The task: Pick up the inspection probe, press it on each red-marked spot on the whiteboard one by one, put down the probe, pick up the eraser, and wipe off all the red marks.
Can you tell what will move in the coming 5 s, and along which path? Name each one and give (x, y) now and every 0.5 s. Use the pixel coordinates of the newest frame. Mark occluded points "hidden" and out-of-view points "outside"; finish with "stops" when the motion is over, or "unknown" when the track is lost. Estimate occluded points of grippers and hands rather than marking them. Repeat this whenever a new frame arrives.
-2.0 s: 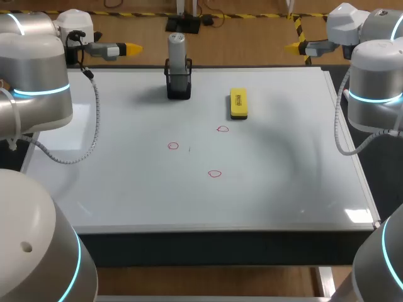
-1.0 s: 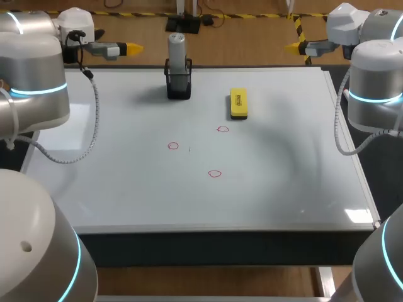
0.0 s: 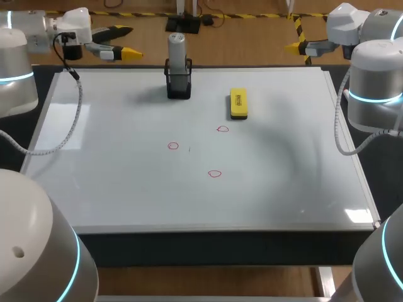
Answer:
gray inspection probe: (178, 63) (178, 63) (178, 63) (178, 63) (178, 63) (178, 63) (178, 59) (178, 55) (177, 47) (172, 36) (151, 38)
robot's left gripper: (136, 40) (149, 48) (159, 50) (171, 48) (179, 47) (184, 46) (185, 47) (183, 43) (184, 33) (182, 18) (164, 8)

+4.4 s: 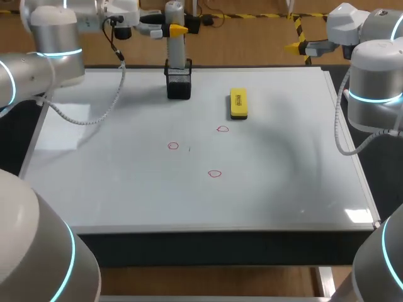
gray inspection probe: (176, 35) (155, 37) (135, 39) (115, 42) (99, 52) (86, 57) stops
robot's left gripper: (182, 21) (169, 8) (143, 14) (119, 26) (101, 39) (89, 42) stops
robot's right gripper: (305, 34) (305, 34) (305, 34) (305, 34) (305, 34) (305, 34) (305, 34) (294, 39) (283, 50) (270, 64) (266, 67)

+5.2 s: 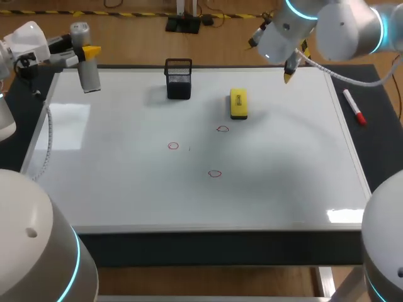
yellow whiteboard eraser: (239, 104) (239, 104) (239, 104) (239, 104) (239, 104) (239, 104) (243, 102) (252, 98) (274, 97) (303, 103) (312, 105)
robot's right gripper: (266, 66) (260, 76) (252, 87) (244, 95) (244, 103) (241, 104) (240, 105) (247, 98) (274, 98) (303, 104) (312, 106)

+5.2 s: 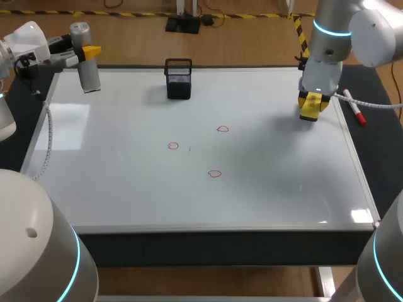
gray inspection probe: (86, 58) (98, 59) (118, 65) (148, 83) (164, 104) (168, 112) (169, 116) (169, 118) (169, 120) (168, 120) (164, 113)
robot's left gripper: (89, 42) (93, 42) (122, 49) (156, 69) (173, 93) (174, 99) (176, 106) (176, 108) stops

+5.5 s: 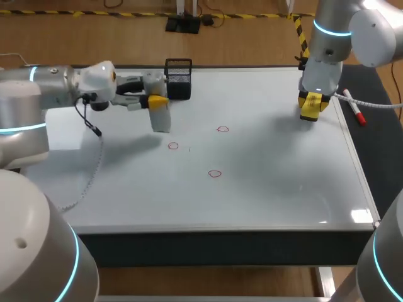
gray inspection probe: (157, 102) (124, 89) (94, 80) (83, 84) (79, 84) stops
yellow whiteboard eraser: (312, 105) (312, 105) (312, 105) (312, 105) (301, 107) (271, 114) (233, 125) (198, 133) (168, 140) (160, 144) (162, 144)
robot's left gripper: (162, 88) (124, 67) (97, 66) (83, 69) stops
robot's right gripper: (312, 106) (312, 107) (312, 107) (312, 107) (306, 108) (273, 115) (232, 127) (195, 139) (167, 142) (161, 145) (162, 147)

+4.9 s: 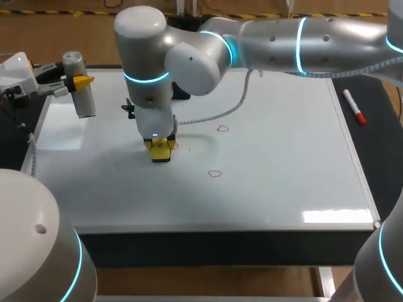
gray inspection probe: (79, 84) (79, 84) (79, 84) (79, 84) (79, 84) (79, 84) (79, 84) (79, 84) (79, 84) (110, 89) (132, 93)
yellow whiteboard eraser: (161, 145) (168, 143) (179, 141) (188, 138) (208, 120) (247, 102) (285, 94) (296, 92) (300, 92) stops
robot's left gripper: (83, 69) (83, 69) (83, 69) (83, 69) (83, 69) (83, 69) (83, 69) (83, 69) (83, 70) (111, 75) (154, 78)
robot's right gripper: (161, 146) (169, 146) (181, 142) (190, 140) (205, 121) (247, 102) (288, 94) (302, 93) stops

